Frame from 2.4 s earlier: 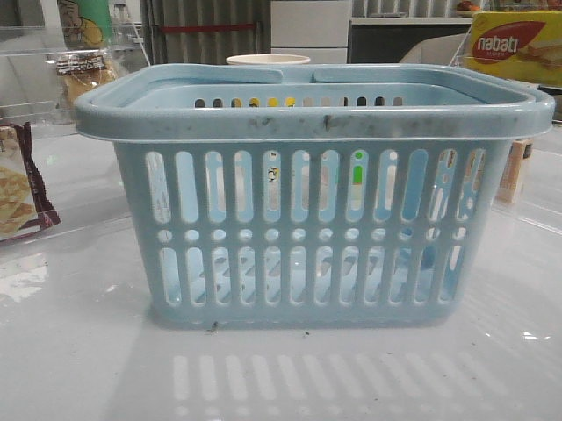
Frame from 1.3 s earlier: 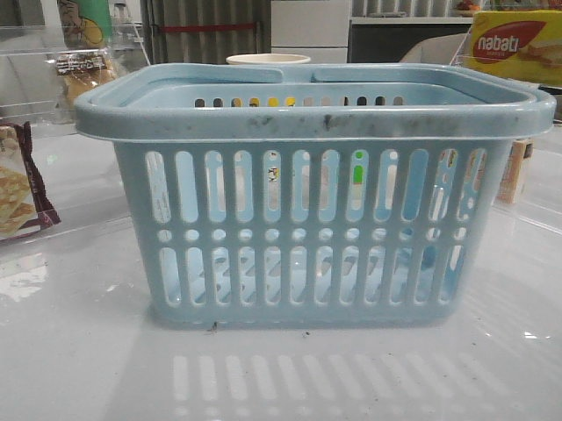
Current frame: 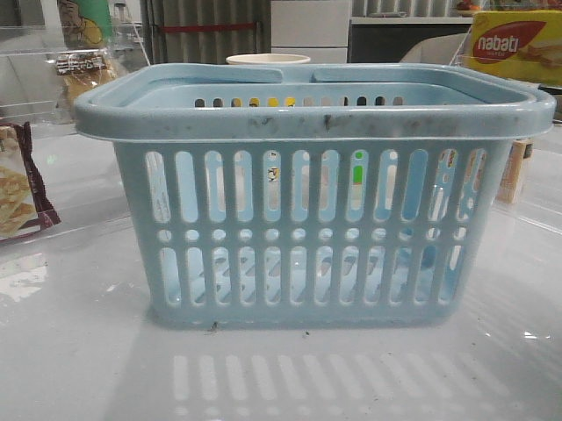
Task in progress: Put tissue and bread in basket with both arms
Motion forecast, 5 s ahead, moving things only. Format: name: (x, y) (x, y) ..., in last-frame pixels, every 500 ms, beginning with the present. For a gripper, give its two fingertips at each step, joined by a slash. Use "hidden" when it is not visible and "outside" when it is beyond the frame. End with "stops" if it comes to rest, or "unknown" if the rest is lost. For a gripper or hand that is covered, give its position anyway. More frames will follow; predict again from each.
black tissue pack: hidden hidden hidden hidden hidden (544, 3) (390, 28) (375, 138) (412, 270) stops

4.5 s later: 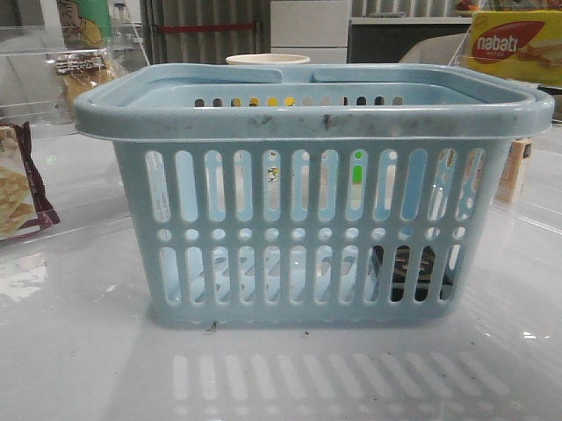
bread in clear wrapper: (87, 82) (87, 82) (87, 82) (86, 81) (86, 78) hidden hidden (249, 49) (256, 118) (264, 187) (268, 228)
left gripper: outside outside (80, 72)/(3, 69) (87, 61)/(25, 71) (98, 44)/(62, 73) outside outside outside outside outside outside

